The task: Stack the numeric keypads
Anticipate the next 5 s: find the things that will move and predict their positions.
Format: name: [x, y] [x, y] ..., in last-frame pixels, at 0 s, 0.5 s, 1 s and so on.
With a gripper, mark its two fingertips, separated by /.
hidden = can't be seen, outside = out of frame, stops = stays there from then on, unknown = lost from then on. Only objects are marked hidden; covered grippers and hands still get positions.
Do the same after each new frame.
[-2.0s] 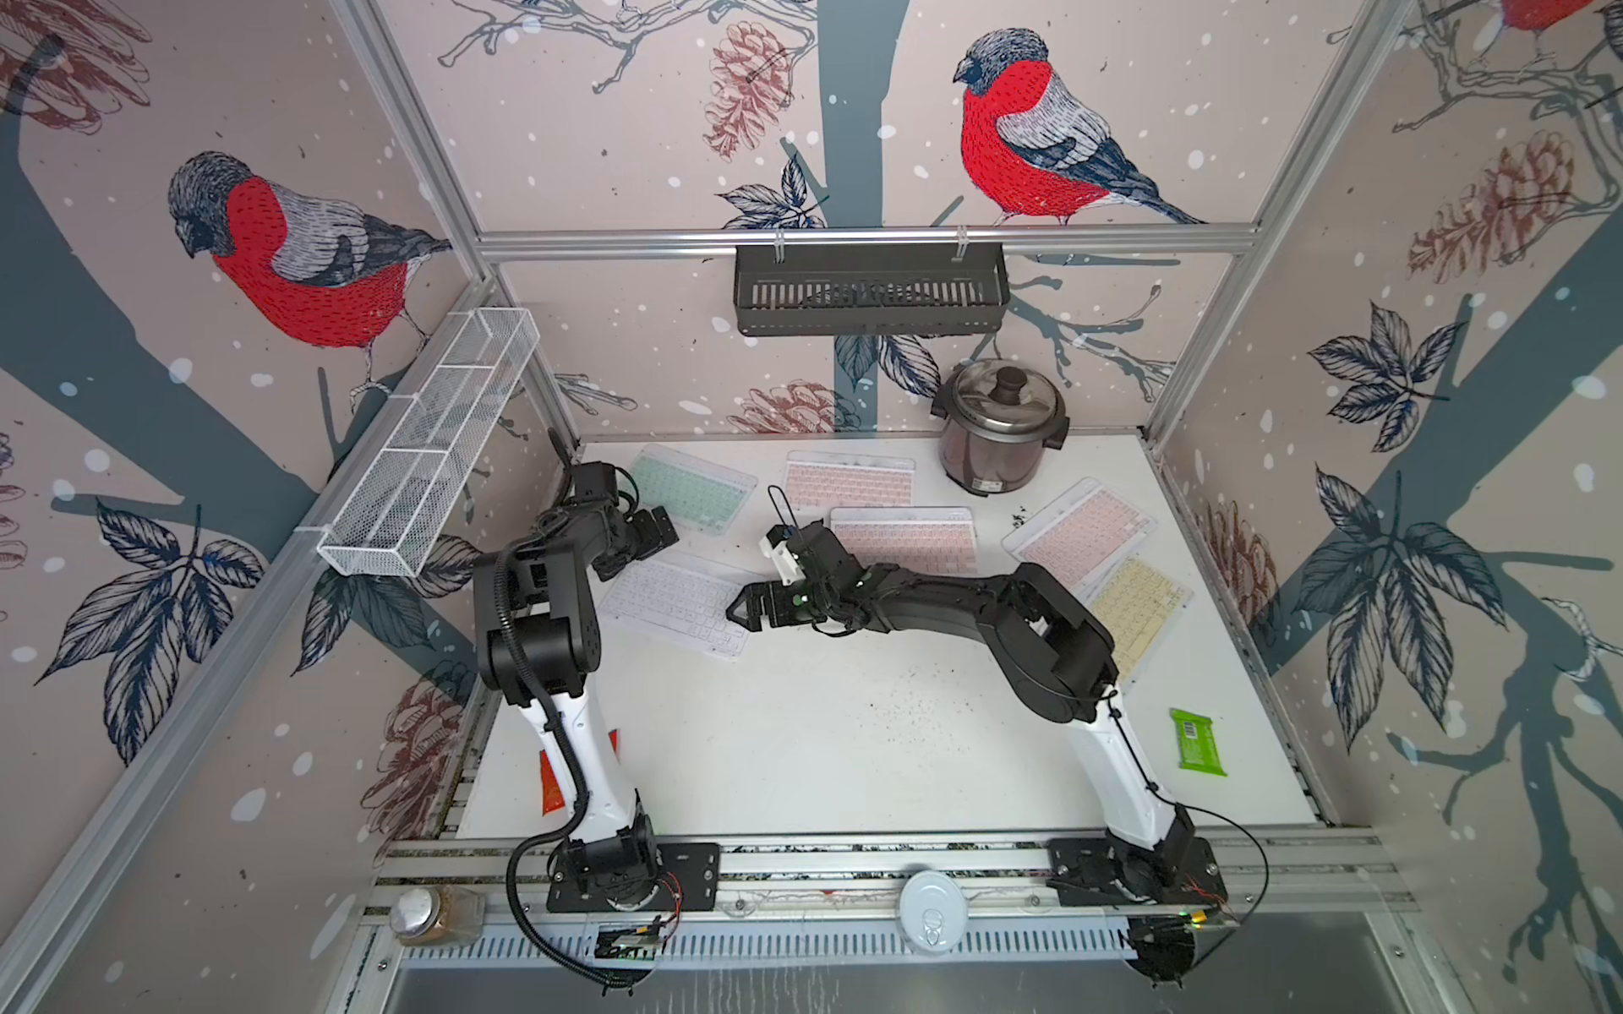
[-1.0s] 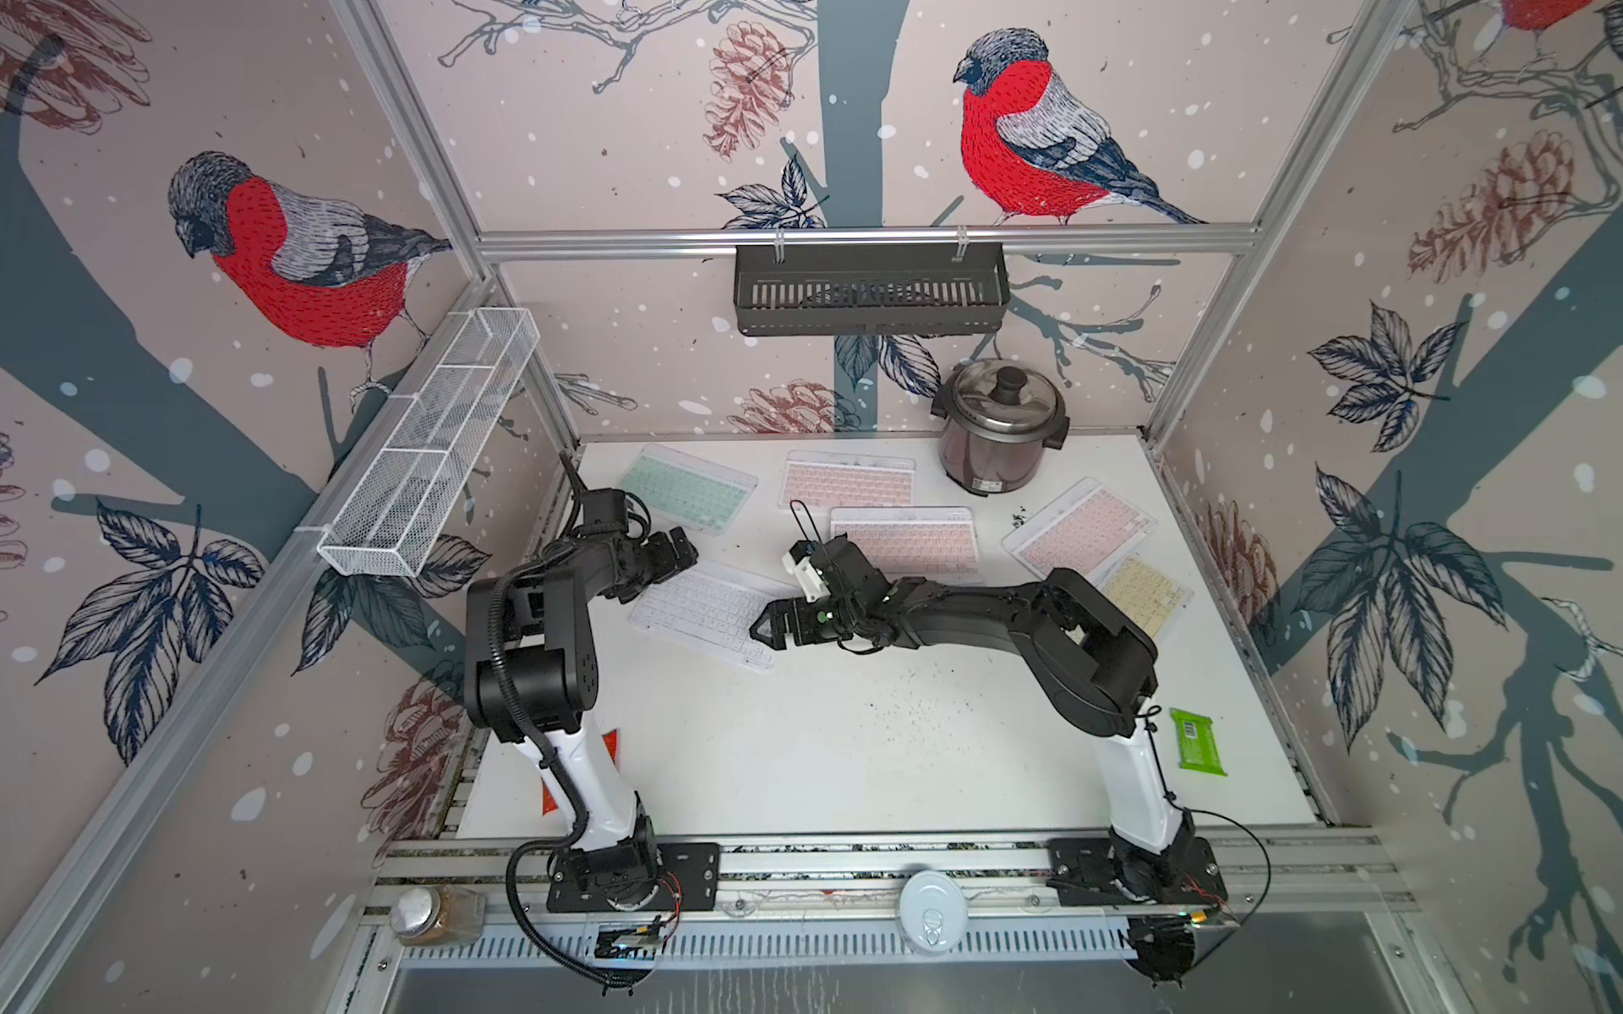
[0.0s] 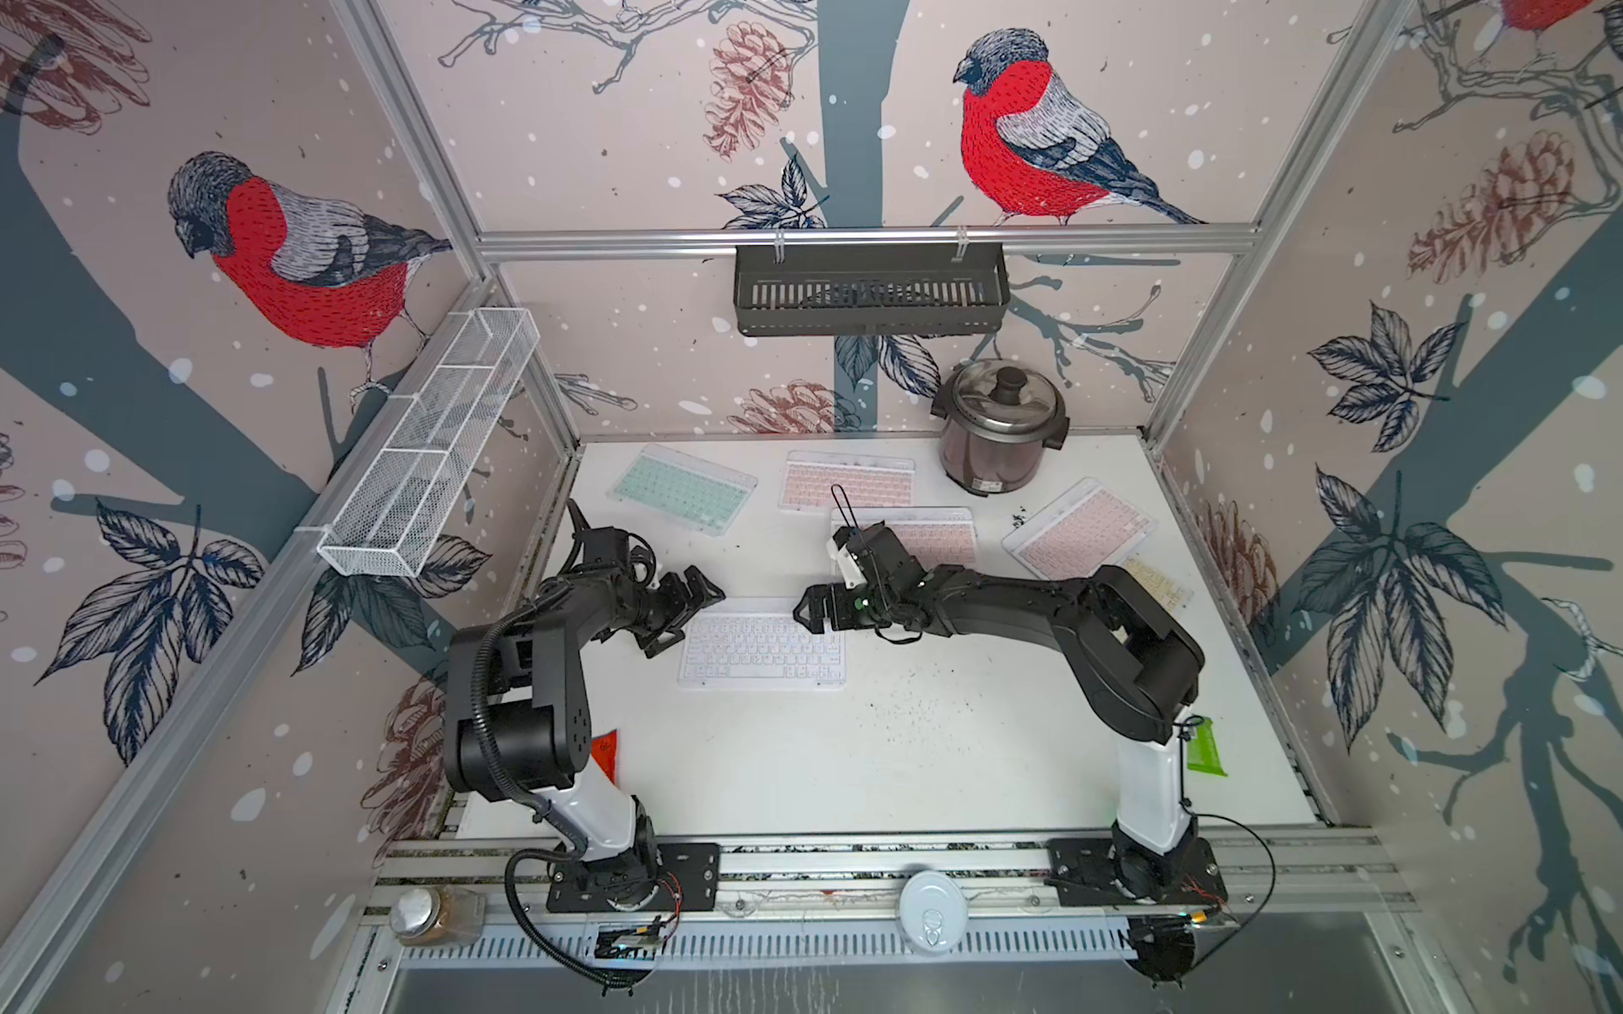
white keyboard: [763, 644] [763, 644] [780, 646] [800, 649] [809, 649] [809, 649] [811, 649] [811, 649] [814, 643] [814, 634] [814, 627]
robot's left gripper: [685, 638]/[723, 601] [686, 637]/[724, 599] [709, 633]/[745, 598] [722, 632]/[757, 598] [732, 633]/[766, 601] stops
robot's right gripper: [794, 616]/[842, 611] [797, 609]/[845, 605] [826, 615]/[872, 618] [855, 610]/[895, 625] [864, 605]/[894, 629] [871, 592]/[899, 618] [869, 588]/[892, 615] [870, 585]/[891, 613] [868, 573]/[890, 597] [862, 559]/[885, 581] [852, 536]/[876, 557]

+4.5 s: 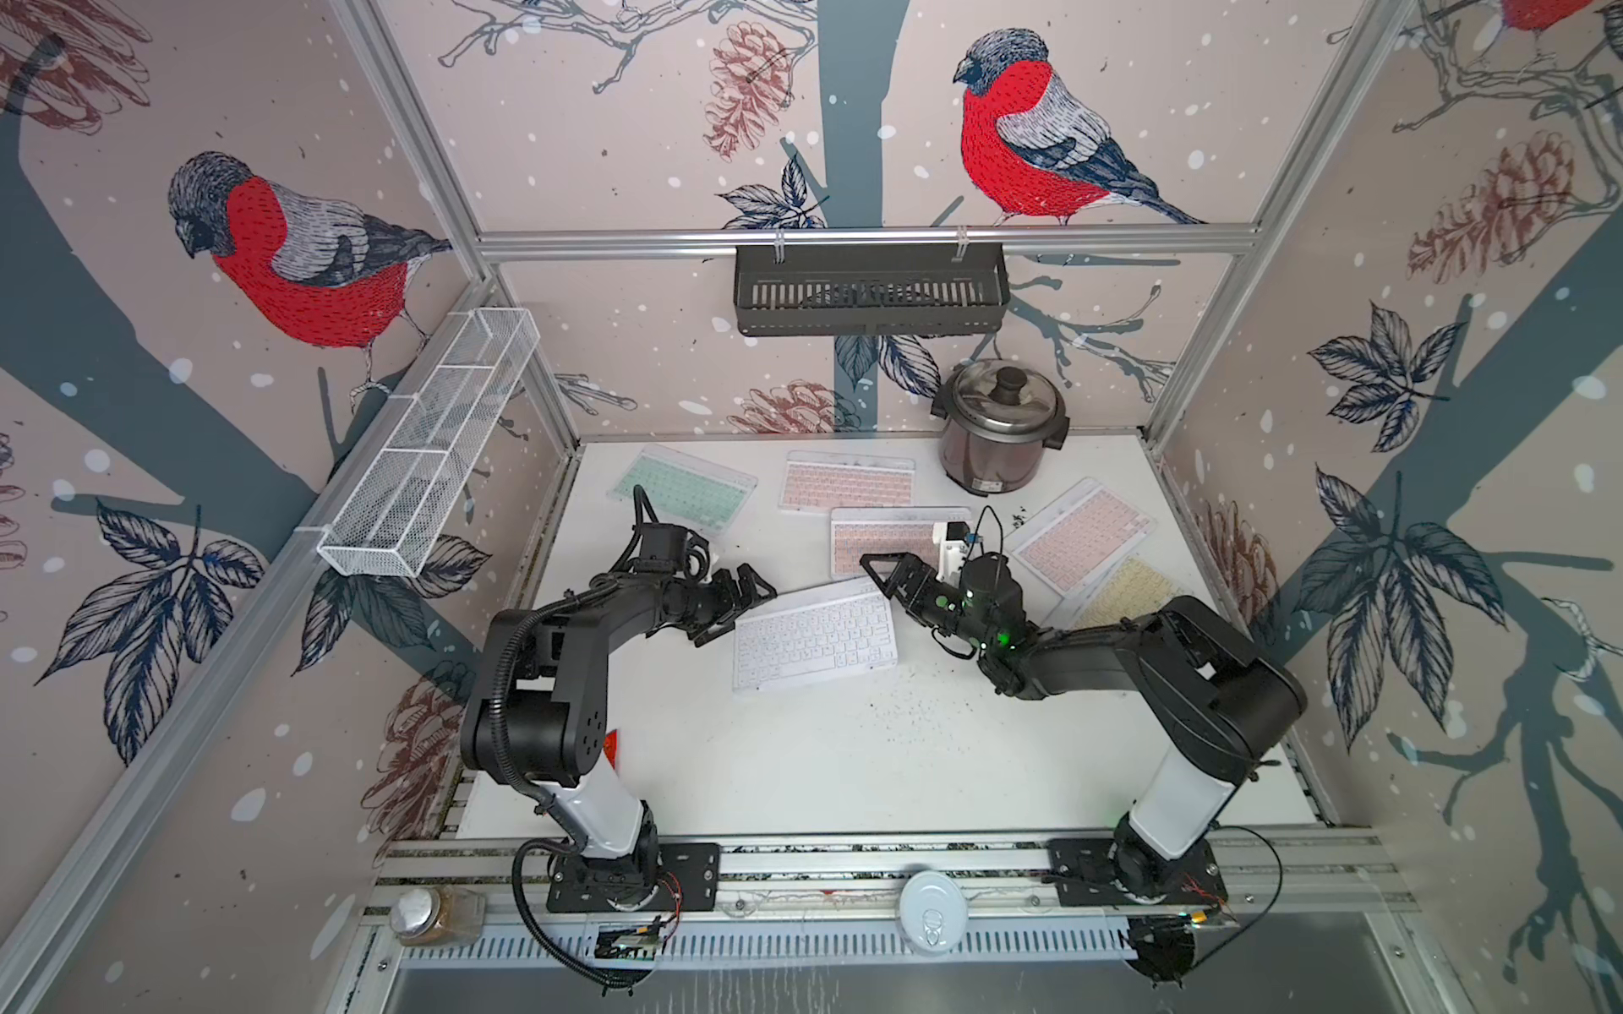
white keyboard: [814, 634] [814, 627] [814, 619] [814, 613] [812, 613] [815, 625] [820, 635] [825, 651] [832, 654] [864, 609] [903, 561]
robot's left gripper: [739, 631]/[777, 601] [739, 628]/[776, 596] [738, 627]/[775, 595] [738, 628]/[775, 596] [738, 629]/[775, 597] [752, 638]/[786, 604] [753, 640]/[787, 606] [756, 641]/[788, 607] [756, 639]/[788, 604] [750, 570]/[785, 536] [770, 532]/[806, 499]
robot's right gripper: [862, 559]/[885, 581] [852, 536]/[876, 557] [851, 518]/[868, 544] [860, 509]/[867, 542] [867, 503]/[863, 539] [854, 530]/[855, 575] [851, 540]/[869, 584] [855, 592]/[883, 612] [890, 612]/[893, 613] [925, 562]/[927, 563] [968, 521]/[969, 522]

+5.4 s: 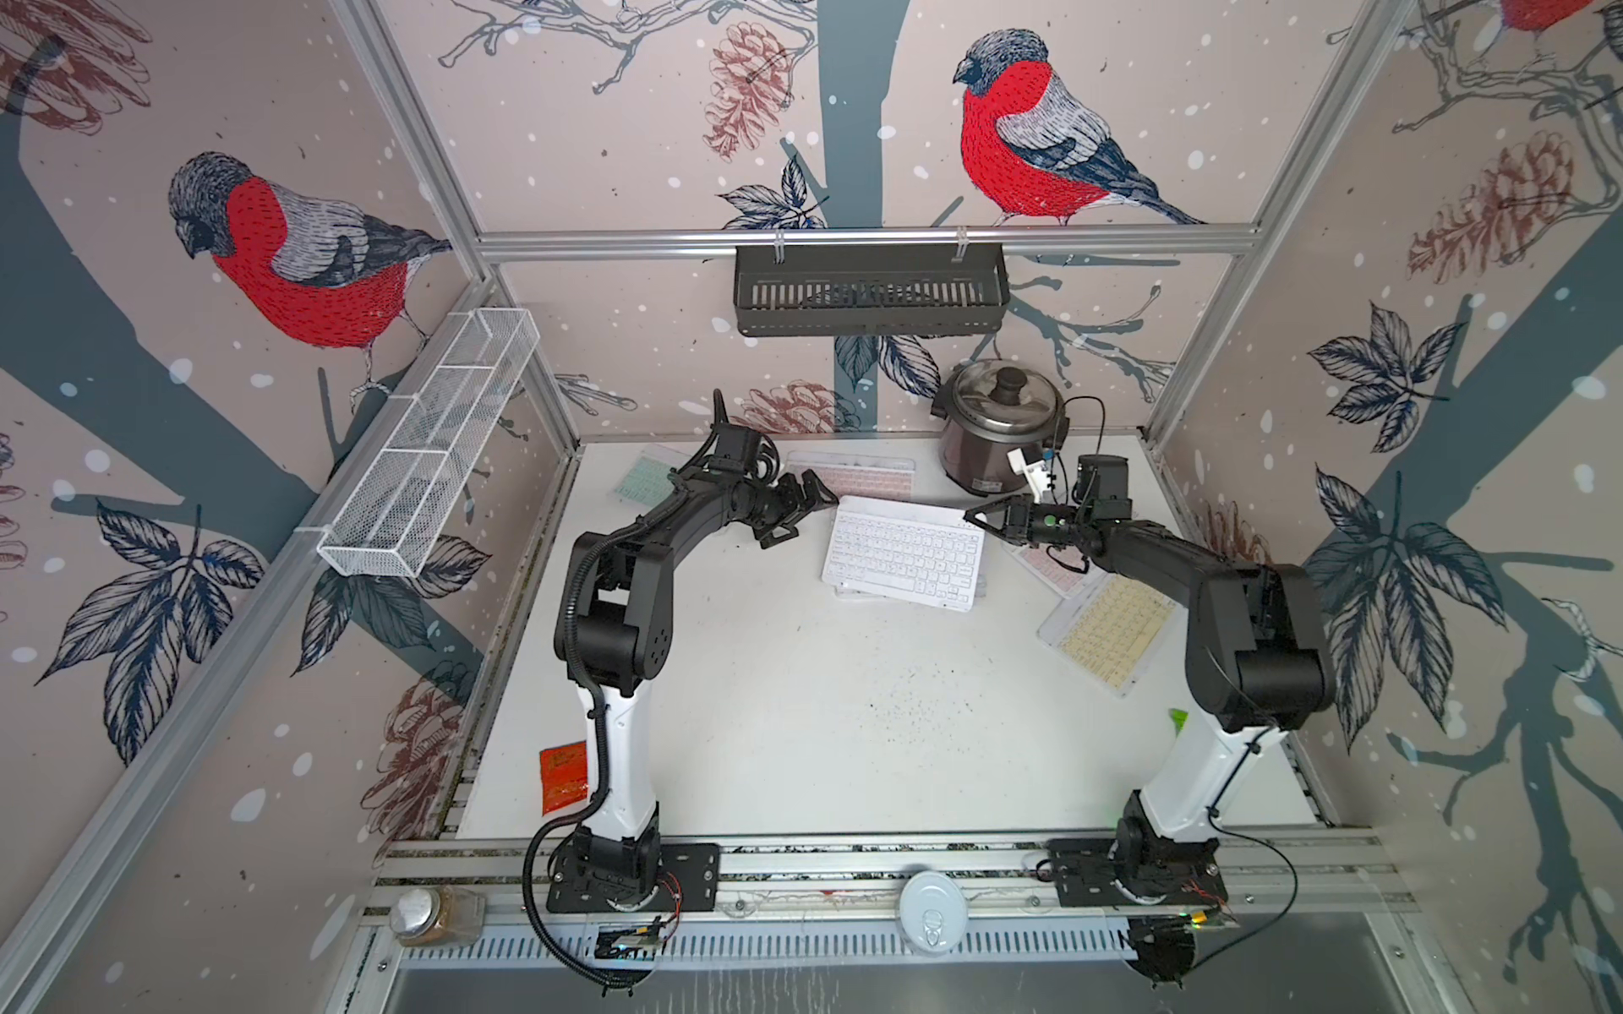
robot's left gripper: [799, 529]/[836, 500] [808, 541]/[847, 514] [809, 561]/[848, 534] [807, 559]/[847, 531] [803, 579]/[842, 550] [815, 578]/[854, 548] [824, 567]/[863, 538] [829, 553]/[867, 524] [829, 547]/[868, 518] stops
robot's right gripper: [968, 514]/[970, 515] [969, 512]/[972, 515] [970, 512]/[978, 516] [953, 533]/[992, 542] [946, 630]/[1003, 626] [952, 618]/[1011, 619] [956, 598]/[1014, 603] [955, 589]/[1013, 596] [937, 602]/[995, 605] stops

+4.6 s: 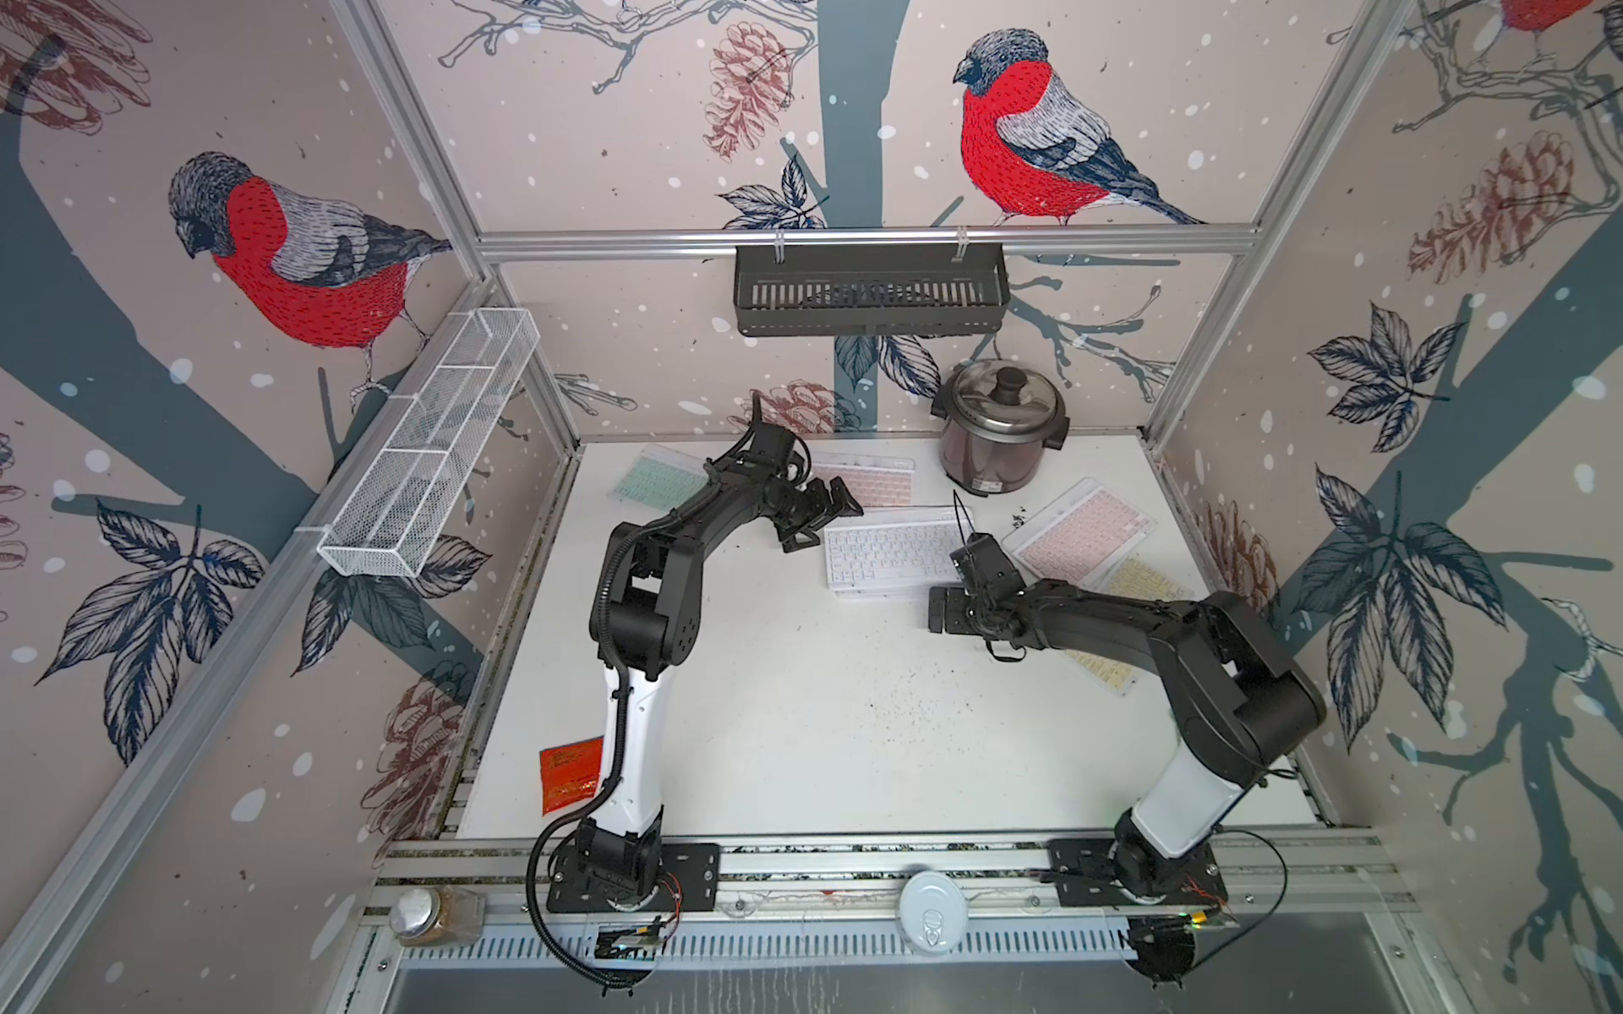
robot's left gripper: [821, 538]/[861, 511] [826, 536]/[866, 509] [834, 529]/[874, 503] [813, 527]/[853, 498] [786, 561]/[825, 531] [789, 563]/[827, 533] [785, 562]/[823, 532] [801, 565]/[840, 537] [916, 590]/[961, 570] [941, 608]/[986, 588] [940, 610]/[985, 591]
robot's right gripper: [933, 610]/[990, 613] [935, 611]/[992, 614] [929, 615]/[986, 617] [854, 608]/[909, 605] [843, 600]/[898, 598] [862, 596]/[920, 587] [870, 585]/[927, 573] [942, 576]/[1005, 578] [1117, 538]/[1173, 574] [1124, 532]/[1176, 564] [1121, 526]/[1170, 557]

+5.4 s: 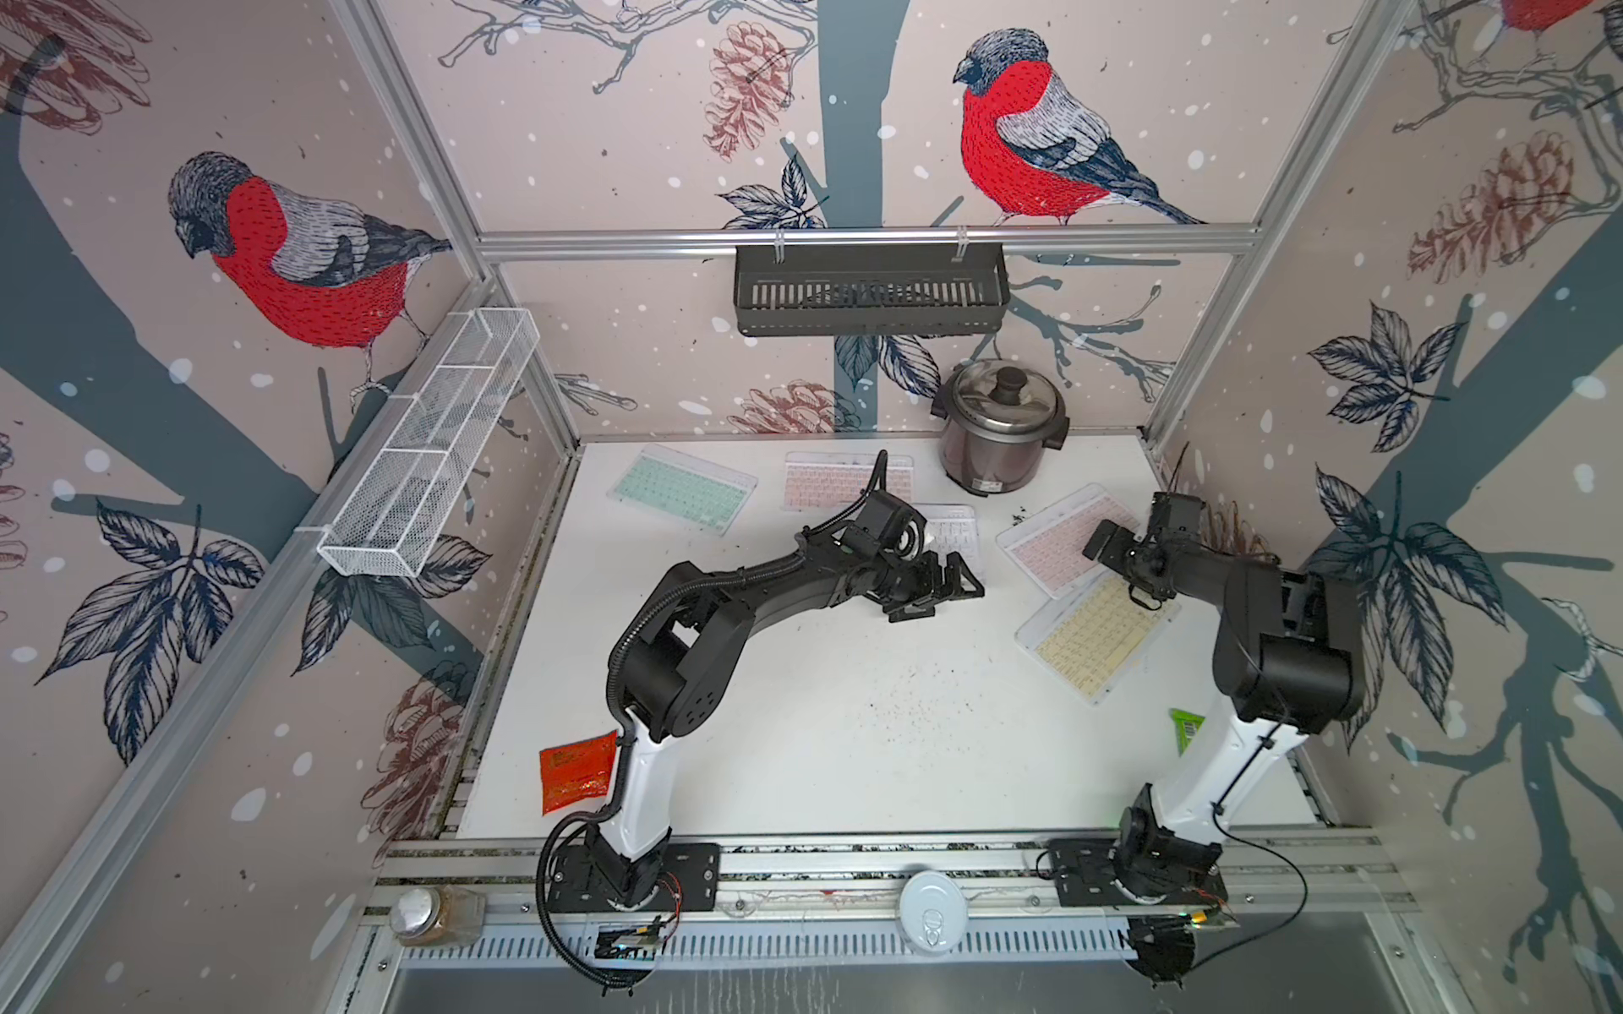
yellow keyboard: [1096, 631] [1027, 654] [990, 659] [954, 664] [905, 669] stops
robot's left gripper: [937, 609]/[982, 591] [911, 622]/[957, 604] [841, 659]/[886, 637] [834, 652]/[879, 630] [817, 654]/[860, 631] [820, 647]/[862, 623] stops
robot's right gripper: [1090, 546]/[1140, 576] [1043, 584]/[1096, 613] [989, 630]/[1043, 658] [978, 639]/[1032, 660] [957, 632]/[1006, 656] [966, 624]/[1004, 647] [965, 622]/[993, 648] [970, 618]/[995, 644] [971, 612]/[994, 638] stops

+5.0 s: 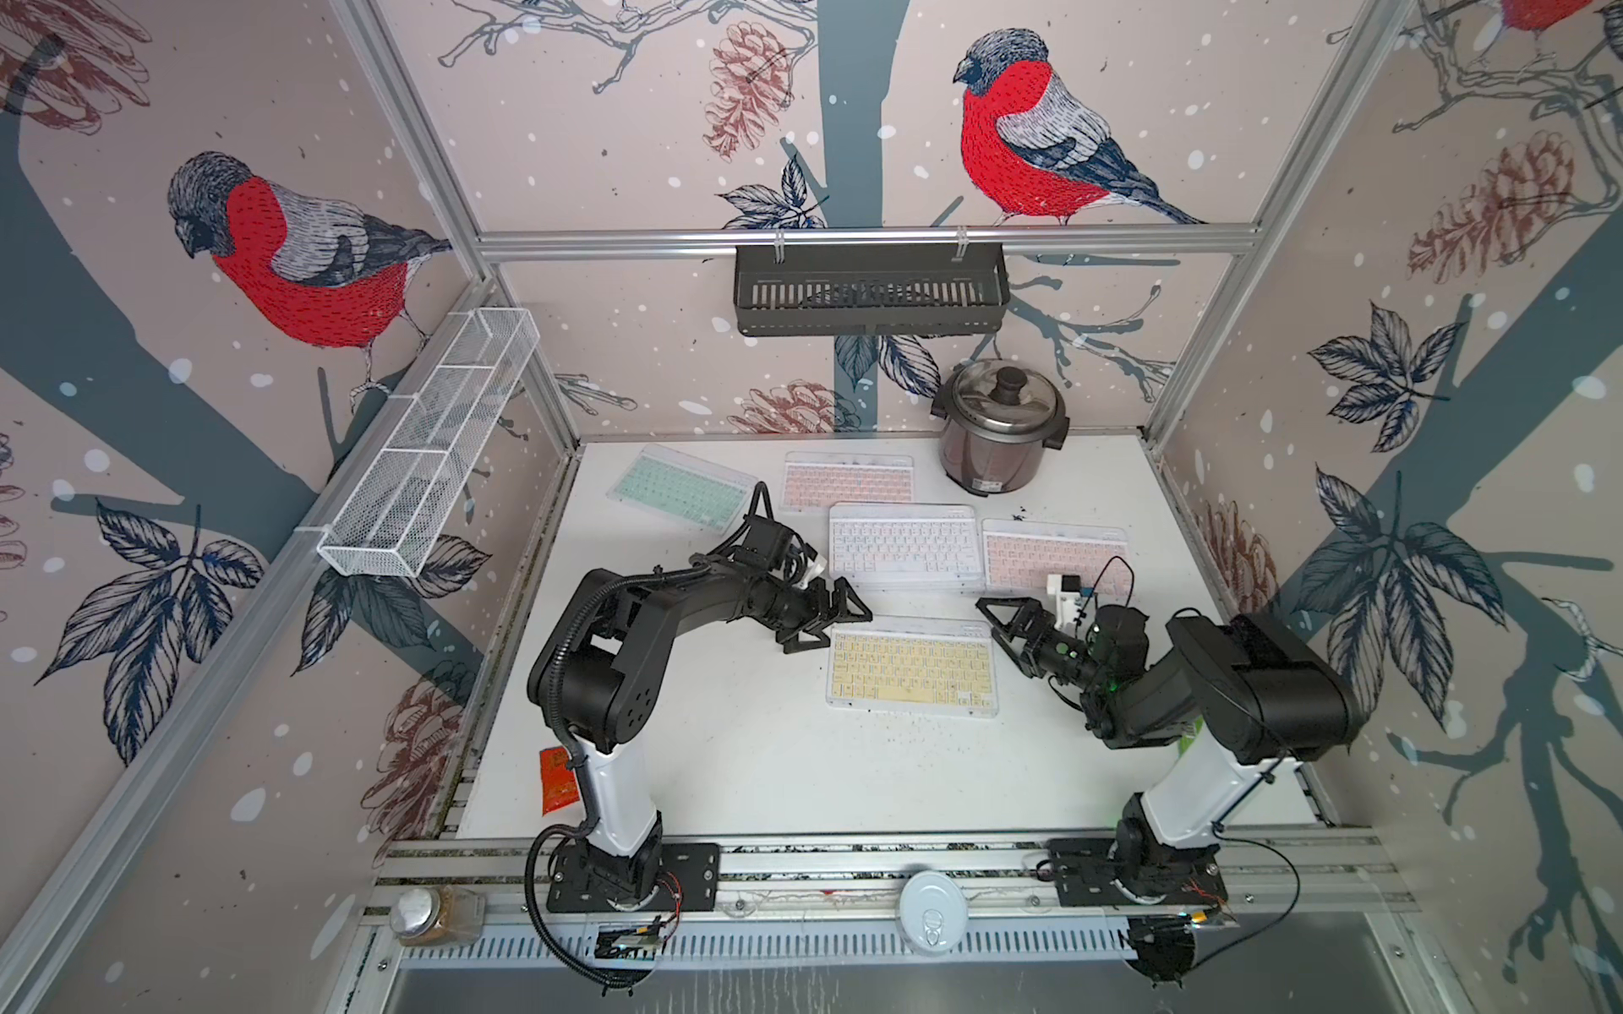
yellow keyboard: [913, 664] [918, 654] [927, 653] [936, 652] [969, 672] [969, 672] [927, 665] [875, 657] stops
robot's left gripper: [828, 645]/[868, 622] [832, 648]/[869, 623] [840, 648]/[874, 619] [846, 650]/[879, 618] [850, 651]/[883, 620] [854, 646]/[888, 618] [847, 645]/[881, 616] [800, 618]/[835, 588] stops
robot's right gripper: [979, 604]/[991, 631] [975, 578]/[990, 601] [960, 558]/[986, 579] [953, 533]/[975, 551] [959, 554]/[977, 580] [1033, 611]/[1064, 647] [978, 618]/[1010, 652] [928, 608]/[959, 642] [942, 600]/[964, 629] stops

